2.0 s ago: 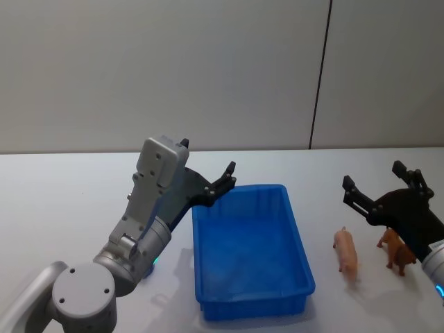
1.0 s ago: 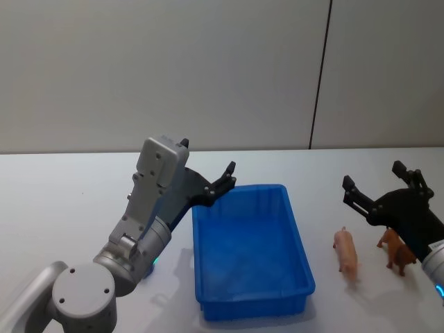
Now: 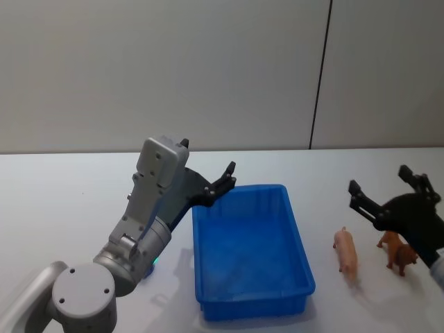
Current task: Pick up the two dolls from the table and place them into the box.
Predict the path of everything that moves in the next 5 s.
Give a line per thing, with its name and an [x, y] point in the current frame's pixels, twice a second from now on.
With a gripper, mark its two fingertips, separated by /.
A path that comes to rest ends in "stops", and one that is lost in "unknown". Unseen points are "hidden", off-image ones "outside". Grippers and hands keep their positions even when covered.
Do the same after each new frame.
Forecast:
brown toy lion: [397, 250] [397, 250] [397, 250] [397, 250] [397, 250] [394, 249] [391, 242] [387, 221] [377, 181] [348, 157] [305, 161]
robot's right gripper: [354, 188]/[401, 173] [396, 211]/outside [408, 244]/outside [395, 261]/[440, 251] [381, 261]/[422, 250] [376, 259]/[407, 250] [381, 256]/[398, 251] [384, 234]/[402, 228] [375, 190]/[393, 183] [340, 169]/[357, 160] [296, 174]/[310, 164]

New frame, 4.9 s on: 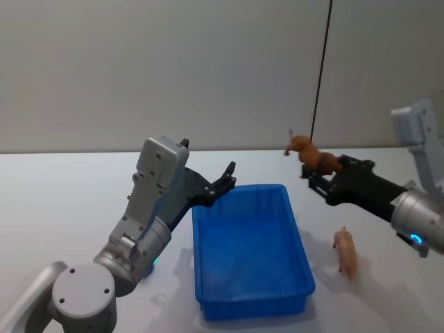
brown toy lion: [314, 157] [269, 177] [257, 192] [263, 255] [263, 269] [262, 280] stops
robot's right gripper: [304, 171]/[319, 161] [265, 191]/[277, 182] [254, 205]/[266, 196] [253, 213]/[271, 199] [251, 214]/[278, 193] [273, 180]/[304, 162] [315, 170]/[351, 157] [362, 211]/[403, 201] [375, 246]/[417, 235] [366, 260]/[407, 249] [351, 263]/[392, 253]

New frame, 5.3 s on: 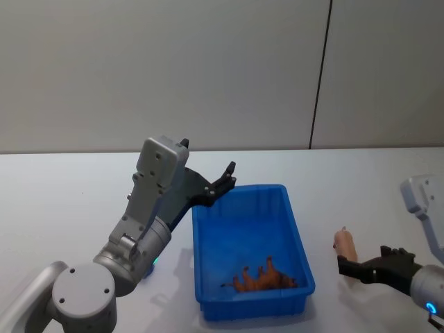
pink toy pig: [346, 253] [346, 253] [345, 253] [344, 252] [343, 239] [333, 209] [308, 197] [282, 208] [272, 243] [273, 252] [276, 253]
robot's right gripper: [341, 262]/[381, 252] [329, 260]/[368, 251] [323, 251]/[358, 243] [329, 246]/[347, 242] [331, 236]/[345, 233] [323, 200]/[337, 196] [295, 179]/[307, 174] [269, 206]/[280, 200] [259, 249]/[275, 238] [253, 265]/[280, 246] [247, 247]/[275, 225]

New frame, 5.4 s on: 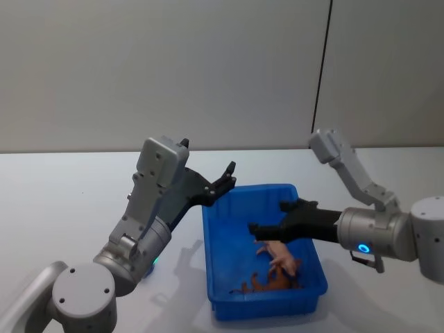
robot's left gripper: [186, 140]/[231, 163] [186, 140]/[231, 163] [186, 140]/[231, 163] [186, 140]/[231, 163] [182, 143]/[226, 164] [145, 170]/[191, 187] [123, 211]/[169, 225] [124, 236]/[167, 250] [125, 245]/[167, 257] [125, 248]/[165, 258] [123, 253]/[162, 262]
robot's right gripper: [253, 229]/[282, 208] [282, 211]/[315, 196] [323, 188]/[359, 181] [372, 170]/[411, 171] [395, 164]/[435, 168] [402, 162]/[443, 167] stops

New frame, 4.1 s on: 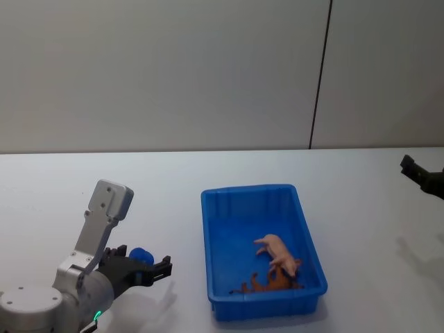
round blue toy: [140, 263] [140, 263] [140, 263] [139, 263] [137, 258] [135, 248] [157, 225] [179, 202] [202, 205] [226, 227] [243, 246]
robot's left gripper: [124, 247]/[166, 258] [125, 248]/[165, 258] [121, 254]/[161, 263] [122, 256]/[153, 264] [126, 258]/[147, 263] [125, 245]/[142, 249] [134, 207]/[149, 211] [168, 189]/[178, 193] [206, 197]/[212, 201] [238, 224]/[242, 229] [245, 231]/[260, 250]

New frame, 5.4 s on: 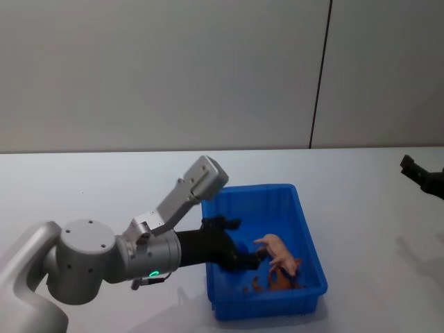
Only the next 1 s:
robot's left gripper: [240, 222]/[264, 251] [218, 193]/[249, 221] [181, 168]/[218, 191]

